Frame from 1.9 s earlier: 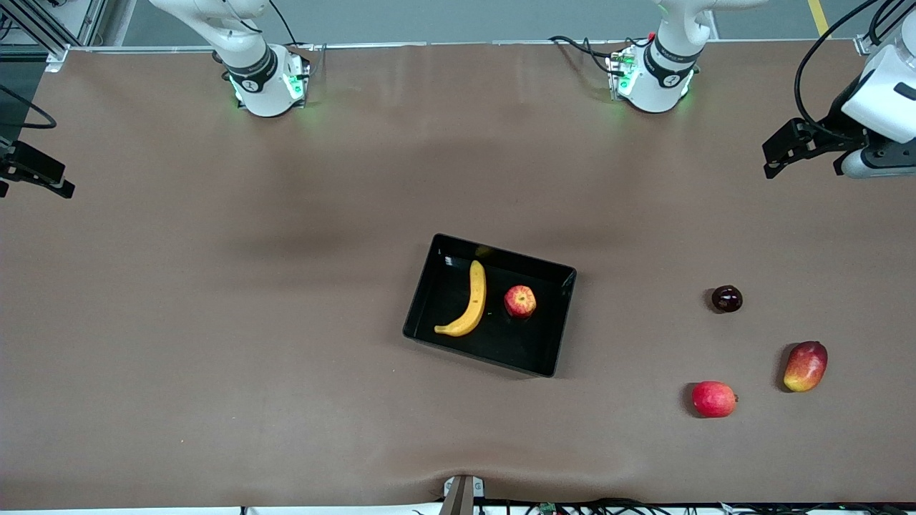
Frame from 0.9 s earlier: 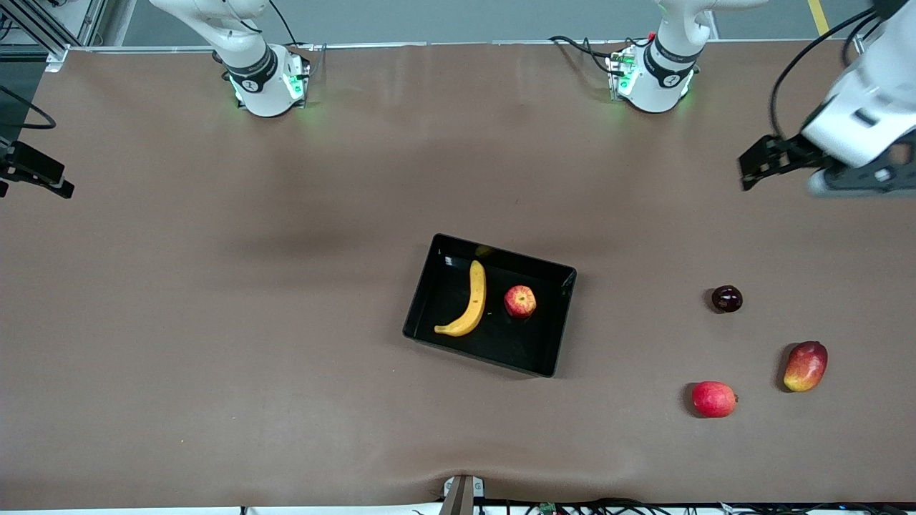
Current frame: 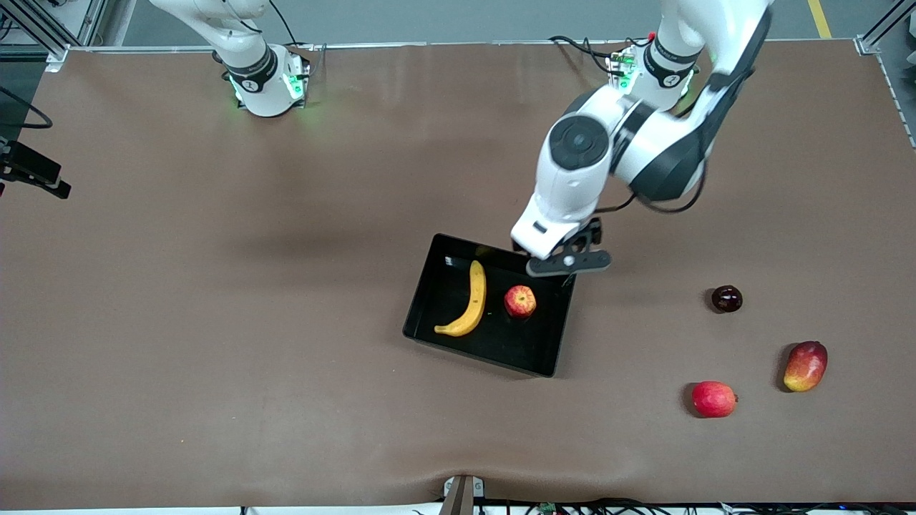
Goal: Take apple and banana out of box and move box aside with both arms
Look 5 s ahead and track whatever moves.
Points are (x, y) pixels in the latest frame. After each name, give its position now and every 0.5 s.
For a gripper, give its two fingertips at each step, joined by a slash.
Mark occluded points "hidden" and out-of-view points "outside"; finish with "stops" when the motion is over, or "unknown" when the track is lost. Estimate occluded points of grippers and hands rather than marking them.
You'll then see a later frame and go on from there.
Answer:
red apple: (520, 300) (520, 300) (520, 302) (520, 311) (546, 316) (654, 334) (724, 346) (710, 340) stops
robot's left gripper: (529, 253)/(575, 249) (503, 287)/(543, 278) (501, 300)/(537, 289) (506, 310)/(531, 302) (523, 315)/(552, 305) (642, 336)/(674, 329) (711, 349)/(739, 346) (697, 341)/(723, 338) (690, 341)/(724, 338) (685, 341)/(727, 338) (563, 299)/(606, 295)
robot's right gripper: (4, 192)/(66, 193) (3, 192)/(65, 193) (7, 194)/(69, 195) (19, 189)/(80, 190) (30, 197)/(89, 197) (48, 195)/(104, 194) (55, 198)/(110, 197) (64, 202)/(114, 200) (70, 233)/(119, 232) (83, 245)/(131, 244) (109, 249)/(153, 248)

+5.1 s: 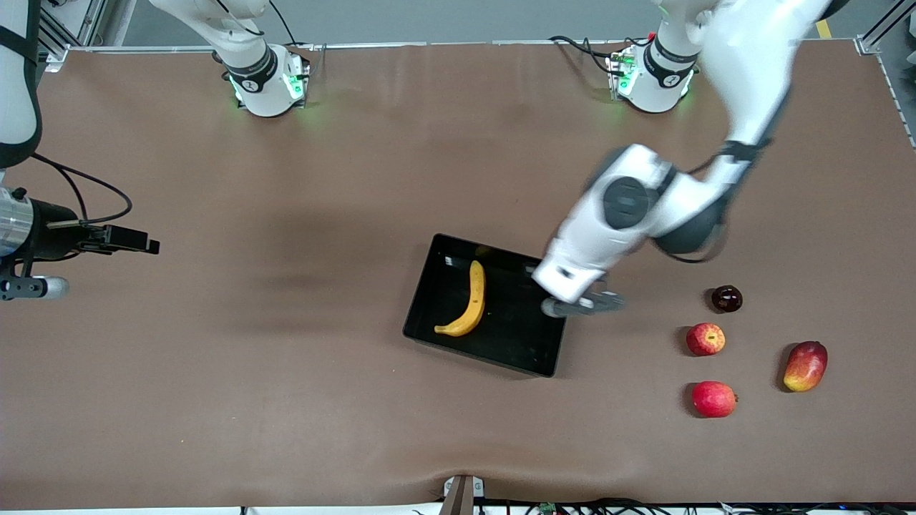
yellow banana: (471, 303) (471, 303) (471, 303) (467, 304) (464, 305) (461, 321) (475, 330) (583, 352) (699, 365) (762, 370) (770, 360)
black box: (491, 305) (491, 305) (491, 305) (491, 305) (491, 305) (490, 309) (490, 310) (490, 310) (490, 311) (499, 314) (450, 322)
robot's left gripper: (526, 286)/(569, 282) (469, 281)/(509, 279) (454, 286)/(491, 285) (454, 288)/(490, 294) (464, 298)/(478, 301) (462, 313)/(477, 315) (477, 321)/(493, 323) (579, 336)/(598, 334) (688, 353)/(705, 349) (752, 363)/(769, 360) (761, 351)/(776, 349)
robot's right gripper: (114, 249)/(157, 248) (160, 243)/(204, 247) (210, 233)/(255, 240) (240, 230)/(285, 239) (287, 232)/(331, 242) (293, 235)/(337, 244) (326, 242)/(368, 250) (369, 267)/(409, 275) (407, 285)/(441, 291) (431, 286)/(438, 287) (386, 293)/(388, 294)

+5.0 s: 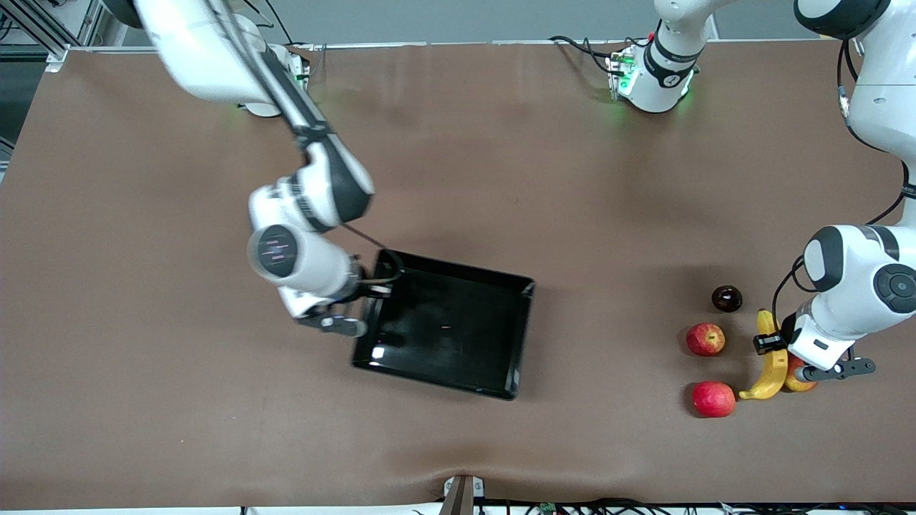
yellow banana: (770, 359) (767, 369) (764, 379) (760, 383) stops
black box: (445, 323) (335, 318) (226, 313) (205, 313) (188, 313) stops
robot's left gripper: (760, 351)/(775, 349) (755, 361)/(769, 358) (752, 372)/(765, 368) (749, 382)/(770, 376) (754, 380)/(793, 369) (765, 348)/(817, 339) (782, 304)/(841, 293) (771, 238)/(834, 227) (765, 215)/(829, 205) (784, 197)/(846, 189) (772, 187)/(835, 181)
robot's right gripper: (375, 293)/(377, 293) (252, 294)/(254, 295) (153, 295)/(155, 295) (119, 299)/(121, 299) (120, 301)/(138, 301) (75, 331)/(118, 323) (78, 318)/(130, 306) (50, 207)/(111, 201) (56, 169)/(115, 165) stops

